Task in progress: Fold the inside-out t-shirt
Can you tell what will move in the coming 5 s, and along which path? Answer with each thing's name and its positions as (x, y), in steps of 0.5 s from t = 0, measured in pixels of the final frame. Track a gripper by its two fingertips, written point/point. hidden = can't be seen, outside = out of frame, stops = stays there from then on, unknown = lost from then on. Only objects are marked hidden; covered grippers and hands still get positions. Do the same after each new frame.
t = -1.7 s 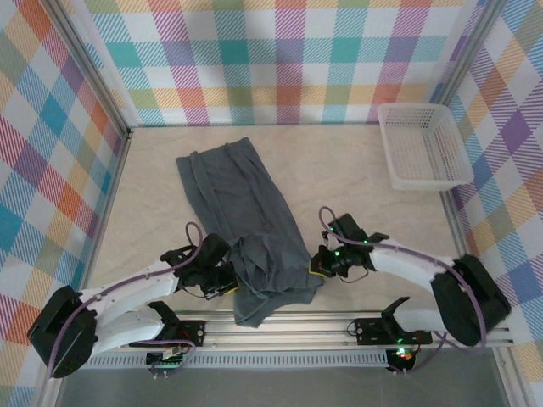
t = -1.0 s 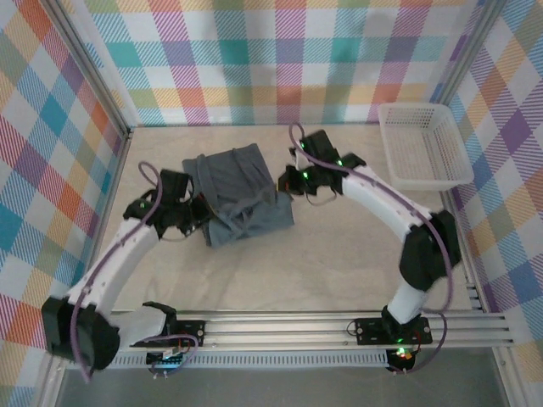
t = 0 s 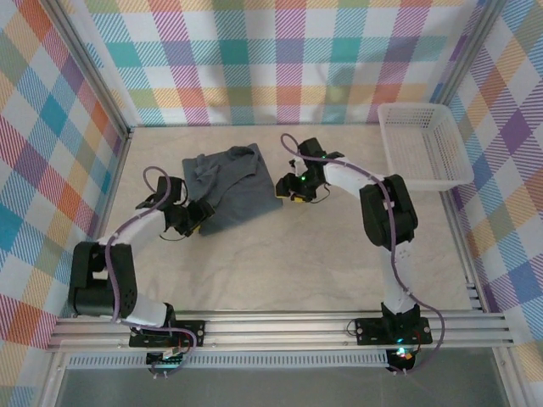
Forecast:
dark gray t-shirt: (230, 187) (245, 212) (259, 237) stops
robot's left gripper: (199, 225)/(210, 214) (214, 237)/(214, 237) (224, 263)/(237, 255) (226, 255)/(238, 250) (232, 218)/(232, 218) (221, 190)/(227, 186) (211, 190)/(217, 186) (206, 209)/(216, 203) (202, 216)/(219, 207) (217, 207)/(230, 199) (224, 202)/(230, 198)
robot's right gripper: (278, 196)/(291, 199) (289, 223)/(289, 223) (298, 230)/(312, 232) (286, 218)/(293, 220) (296, 209)/(297, 209) (295, 188)/(305, 194) (298, 219)/(298, 219) (283, 190)/(285, 191) (295, 189)/(311, 193) (285, 194)/(298, 197) (285, 193)/(300, 197)

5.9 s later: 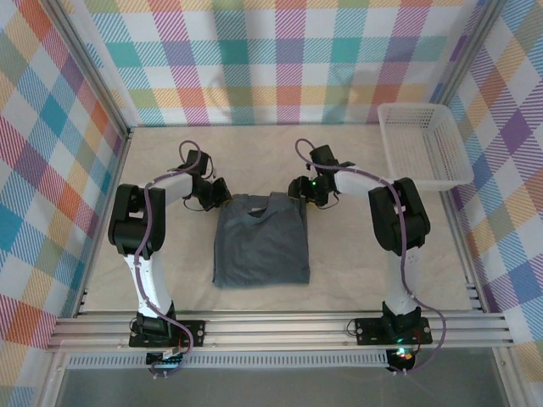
dark gray t-shirt: (261, 240) (261, 240) (260, 181) (260, 212) (258, 209) (257, 211) (232, 209) (185, 201) (170, 188) (172, 164) (174, 147)
robot's left gripper: (230, 200)/(230, 200) (229, 201)/(230, 201) (220, 135)/(221, 134) (227, 226)/(227, 226) (215, 202)/(215, 201) (203, 202)/(217, 193) (181, 196)/(204, 183) (168, 221)/(192, 205) (156, 213)/(171, 200) (162, 178)/(179, 167) (164, 146)/(176, 135)
robot's right gripper: (291, 196)/(306, 201) (294, 200)/(296, 201) (293, 134)/(293, 135) (303, 220)/(303, 220) (297, 186)/(297, 187) (289, 186)/(301, 189) (281, 215)/(289, 218) (208, 192)/(218, 195) (256, 198)/(267, 203) (271, 183)/(281, 190) (283, 178)/(292, 187)

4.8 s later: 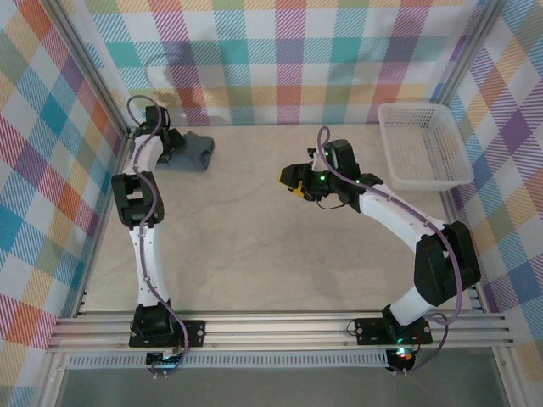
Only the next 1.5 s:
robot's left gripper: (161, 153)/(176, 142) (164, 155)/(181, 139) (151, 179)/(178, 164) (157, 221)/(186, 213)
robot's right gripper: (279, 179)/(289, 187) (290, 176)/(300, 184) (346, 191)/(373, 195) (363, 205)/(391, 207)

